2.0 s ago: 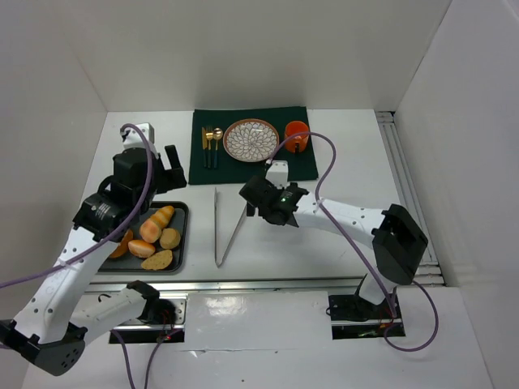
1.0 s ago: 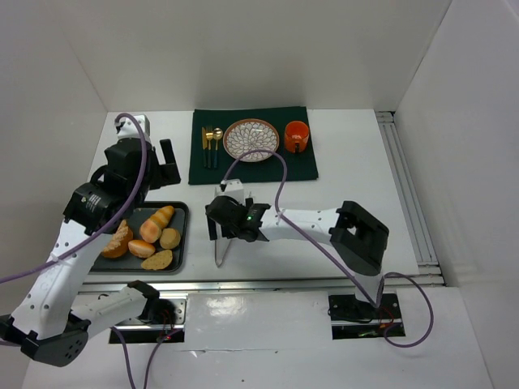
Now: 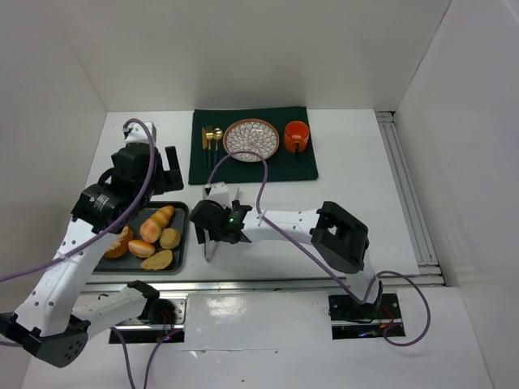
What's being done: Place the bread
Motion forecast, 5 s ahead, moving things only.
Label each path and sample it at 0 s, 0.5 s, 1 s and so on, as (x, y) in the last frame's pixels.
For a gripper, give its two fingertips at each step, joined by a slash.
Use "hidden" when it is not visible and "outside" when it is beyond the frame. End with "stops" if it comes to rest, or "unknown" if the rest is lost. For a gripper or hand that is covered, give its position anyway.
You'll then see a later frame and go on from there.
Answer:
metal tongs: (216, 224) (216, 224) (216, 224) (213, 220) (204, 210) (189, 212) (172, 217) (151, 224) (150, 232) (150, 239) (158, 195)
orange round bun: (150, 231) (150, 231) (150, 231) (150, 231) (150, 231) (150, 231) (150, 231) (150, 231) (150, 231) (150, 231) (163, 177)
robot's left gripper: (145, 177)/(177, 173) (181, 237)/(207, 235) (197, 239)/(223, 238) (203, 230)/(226, 229) (206, 222)/(206, 222) (183, 218)/(189, 217) (172, 217)/(188, 216) (146, 227)/(161, 221) (145, 240)/(161, 233) (148, 244)/(158, 239) (152, 204)/(156, 201)
robot's right gripper: (204, 234)/(231, 227) (259, 208)/(289, 210) (272, 203)/(302, 207) (273, 207)/(302, 210) (276, 205)/(306, 207) (276, 195)/(306, 196) (278, 188)/(307, 188) (274, 188)/(303, 188) (270, 190)/(299, 189) (267, 193)/(296, 191) (265, 194)/(293, 193)

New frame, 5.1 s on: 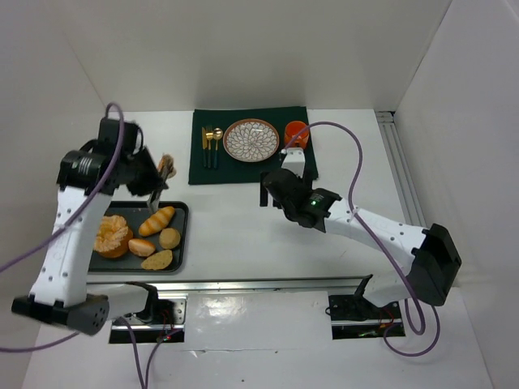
metal tongs: (160, 186) (231, 144) (246, 151) (231, 146) (168, 212) (166, 233) (168, 247) (168, 242) (182, 192) (232, 137) (242, 143)
orange round bun: (166, 166) (242, 132) (260, 147) stops
tan round bun: (170, 238) (170, 238) (170, 238) (170, 238) (170, 238) (170, 238) (170, 238) (167, 231) (186, 177) (241, 126) (251, 134)
robot's left gripper: (164, 188)/(168, 186) (235, 145)/(239, 145) (245, 158)/(256, 156) (227, 144)/(242, 143) (163, 219)/(179, 214) (159, 242)/(176, 235) (161, 254)/(178, 247) (164, 248)/(171, 244) (178, 194)/(185, 190) (233, 141)/(239, 138) (242, 149)/(254, 145)
robot's right gripper: (267, 191)/(296, 190) (295, 174)/(325, 180) (296, 180)/(327, 184) (295, 181)/(325, 185) (291, 184)/(320, 187) (288, 184)/(318, 186) (285, 185)/(315, 186) (284, 185)/(314, 186) (285, 181)/(315, 183) (295, 179)/(325, 184) (298, 182)/(328, 188)

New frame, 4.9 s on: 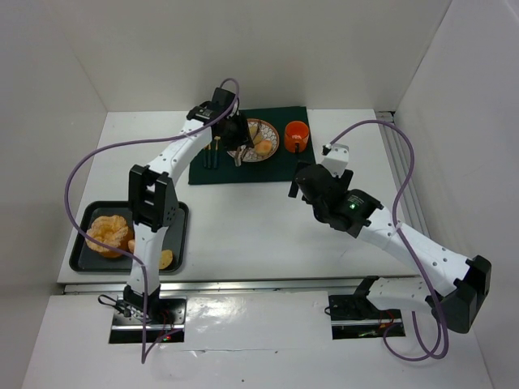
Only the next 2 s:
metal tongs: (243, 145) (238, 139) (221, 151) (217, 209) (237, 223)
robot's left gripper: (241, 150)/(253, 146) (235, 132)/(249, 129) (216, 158)/(231, 155) (213, 218)/(227, 216) (224, 230)/(246, 226)

